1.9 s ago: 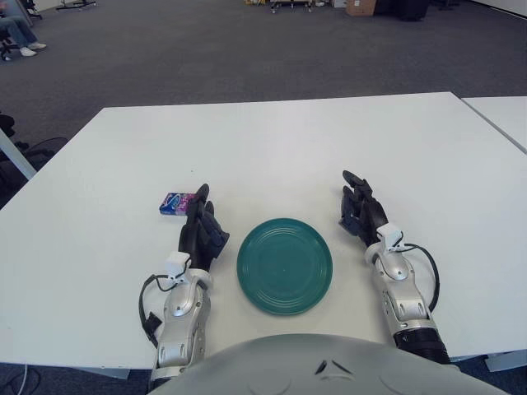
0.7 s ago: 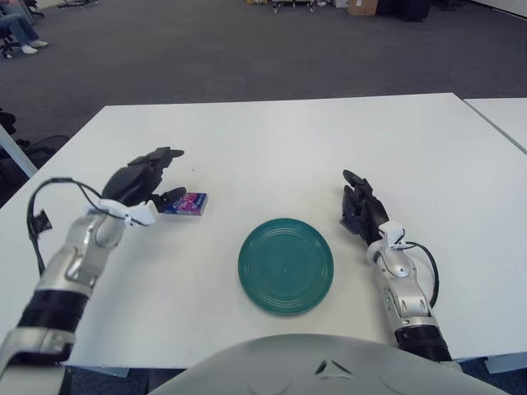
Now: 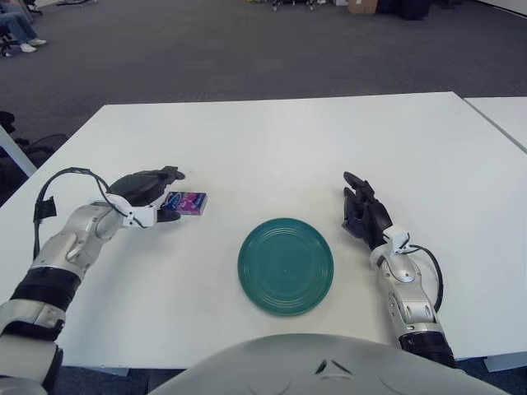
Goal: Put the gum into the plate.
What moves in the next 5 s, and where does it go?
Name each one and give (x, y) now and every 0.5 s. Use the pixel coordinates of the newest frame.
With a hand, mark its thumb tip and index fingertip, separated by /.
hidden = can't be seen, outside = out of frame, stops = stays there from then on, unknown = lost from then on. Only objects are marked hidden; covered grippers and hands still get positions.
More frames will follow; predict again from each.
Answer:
blue and pink gum pack: (184, 204) (184, 204) (184, 204) (185, 202) (188, 196) (187, 191) (182, 192) (172, 199) (154, 197) (156, 174) (172, 167)
left robot hand: (179, 216)/(184, 176) (179, 216)/(188, 179) (179, 225)/(188, 189) (185, 217)/(191, 184) (192, 210)/(195, 181) (191, 204)/(195, 180) (182, 207)/(191, 183) (168, 215)/(184, 190) (148, 212)/(165, 186) (151, 187)/(168, 160) (168, 180)/(183, 153)

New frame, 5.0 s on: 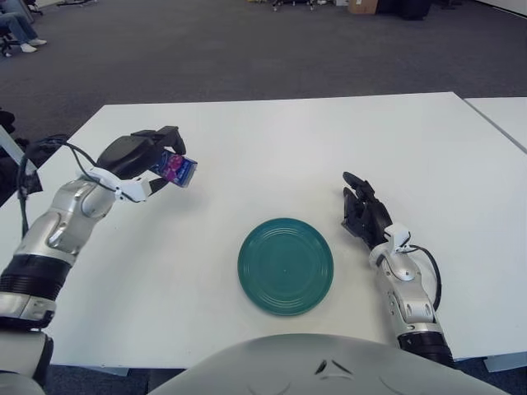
blue and pink gum pack: (172, 167) (206, 169) (240, 183) (267, 212) (276, 239) (281, 265) (284, 271) (291, 271) stops
left robot hand: (168, 180)/(183, 153) (200, 181)/(218, 154) (229, 192)/(251, 168) (252, 214)/(279, 196) (259, 236)/(290, 225) (263, 258)/(297, 253) (263, 268)/(299, 258) (273, 288)/(317, 249) (266, 248)/(282, 189) (255, 198)/(241, 146) (194, 193)/(190, 173)

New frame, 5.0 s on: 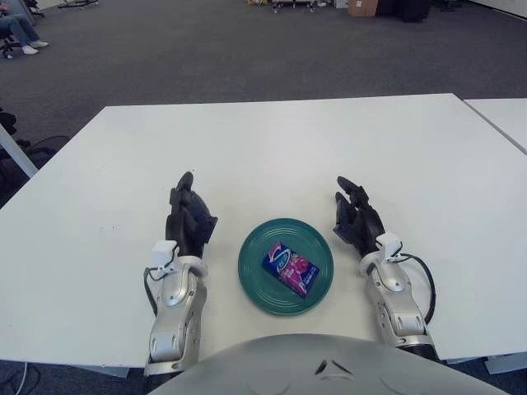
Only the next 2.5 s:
left robot hand: (194, 193)/(190, 173) (210, 202)/(207, 184) (227, 198)/(224, 181) (229, 203)/(225, 187) (219, 204)/(216, 187) (217, 201)/(213, 184)

